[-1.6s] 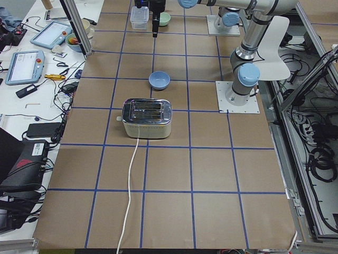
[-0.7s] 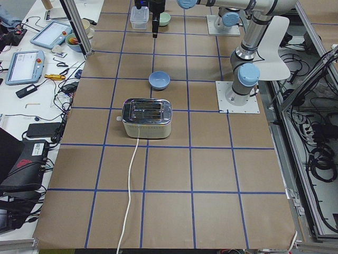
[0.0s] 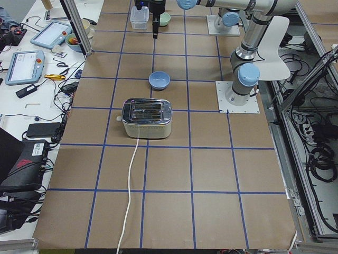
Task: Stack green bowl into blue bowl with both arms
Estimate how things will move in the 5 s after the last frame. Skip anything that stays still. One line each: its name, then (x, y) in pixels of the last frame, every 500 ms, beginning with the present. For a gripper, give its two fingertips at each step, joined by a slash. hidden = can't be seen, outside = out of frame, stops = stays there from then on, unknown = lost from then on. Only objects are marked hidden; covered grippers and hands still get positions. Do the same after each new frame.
blue bowl: (159, 80) (159, 80) (159, 80) (159, 80) (159, 80) (159, 80) (159, 80) (159, 80) (158, 74) (158, 65) (157, 57)
right gripper: (155, 38)/(155, 34) (156, 39)/(156, 34) (156, 39)/(156, 35) (156, 43)/(156, 39) (156, 47)/(156, 42) (158, 55)/(158, 51) (159, 64)/(159, 60) (161, 73)/(161, 69) (160, 69)/(160, 66) (158, 59)/(158, 57) (156, 51)/(156, 49)

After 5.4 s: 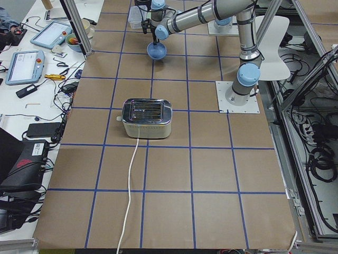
green bowl: hidden hidden hidden hidden (144, 31) (147, 34) (151, 38) (153, 42) (153, 46) stops
right gripper: (155, 45)/(155, 43) (152, 44)/(152, 42) (150, 44)/(150, 40) (149, 43)/(149, 39) (152, 41)/(153, 37) (154, 41)/(154, 37) (154, 42)/(155, 38) stops
left gripper: (147, 16)/(146, 15) (146, 16)/(145, 15) (145, 16)/(144, 15) (144, 16)/(143, 15) (143, 23)/(142, 22) (145, 28)/(144, 26) (148, 32)/(147, 30) (150, 32)/(148, 30) (150, 28)/(147, 26) (153, 26)/(150, 24) (155, 23)/(153, 21)

